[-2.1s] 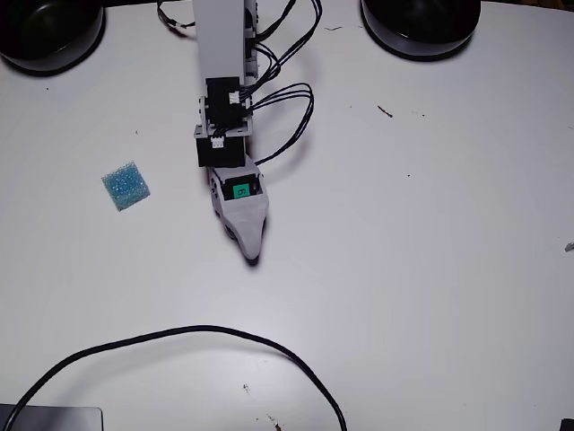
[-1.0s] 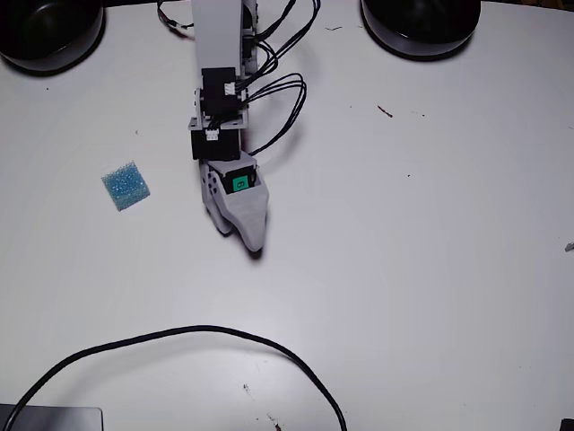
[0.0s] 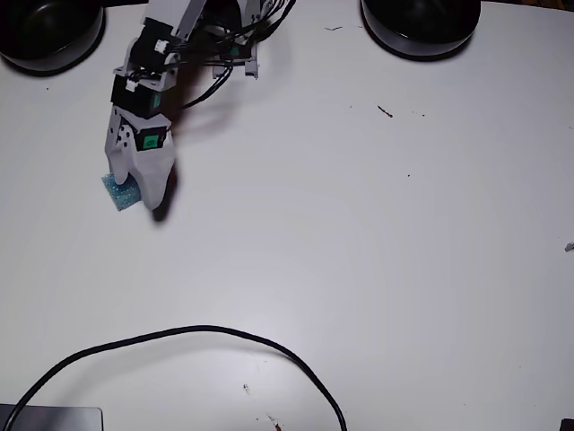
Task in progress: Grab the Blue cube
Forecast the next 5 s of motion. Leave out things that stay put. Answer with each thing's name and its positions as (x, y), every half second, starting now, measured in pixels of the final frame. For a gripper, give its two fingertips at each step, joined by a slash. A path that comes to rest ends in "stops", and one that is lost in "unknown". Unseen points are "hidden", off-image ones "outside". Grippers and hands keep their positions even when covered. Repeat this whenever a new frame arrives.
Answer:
blue sponge cube: (126, 186) (126, 186) (126, 186) (126, 186) (123, 185) (126, 182) (191, 203) (300, 188) (389, 153) (427, 99) (442, 38)
gripper: (119, 182)/(152, 207) (102, 163)/(125, 192) (110, 173)/(132, 200) (111, 180)/(134, 208) (110, 181)/(129, 206) (114, 180)/(133, 203) (176, 209)/(208, 217) (280, 199)/(323, 193) (377, 172)/(414, 146) (423, 121)/(448, 89) (446, 59)/(458, 29)

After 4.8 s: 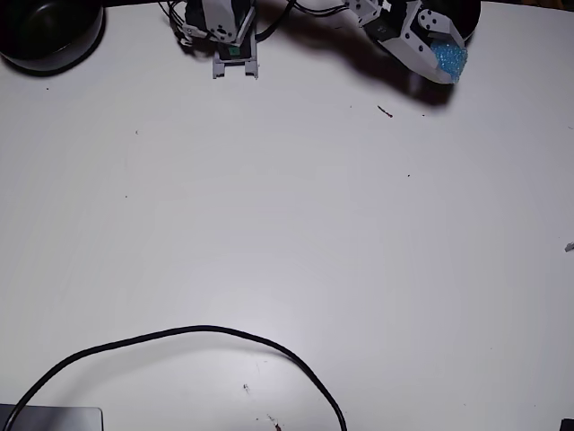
blue sponge cube: (446, 59) (436, 6) (433, 3) stops
gripper: (449, 82)/(464, 48) (442, 25)/(449, 0) outside outside (439, 68)/(465, 16) (388, 142)/(437, 96) (304, 189)/(364, 164) (264, 184)/(308, 168) (224, 179)/(252, 173) (222, 171)/(231, 168) (209, 166)/(205, 166)

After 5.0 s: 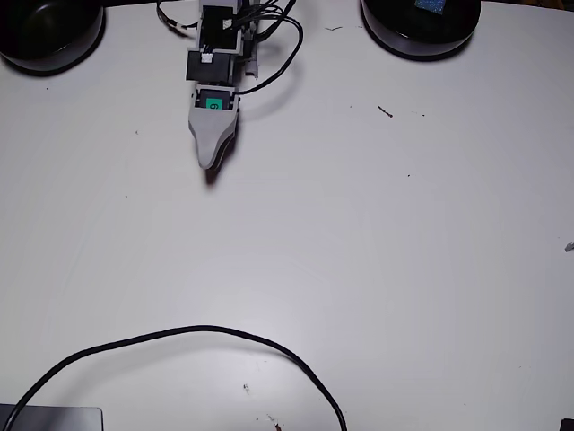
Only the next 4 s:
gripper: (209, 166)/(205, 166) (204, 175)/(200, 177) (203, 179)/(198, 181) stops

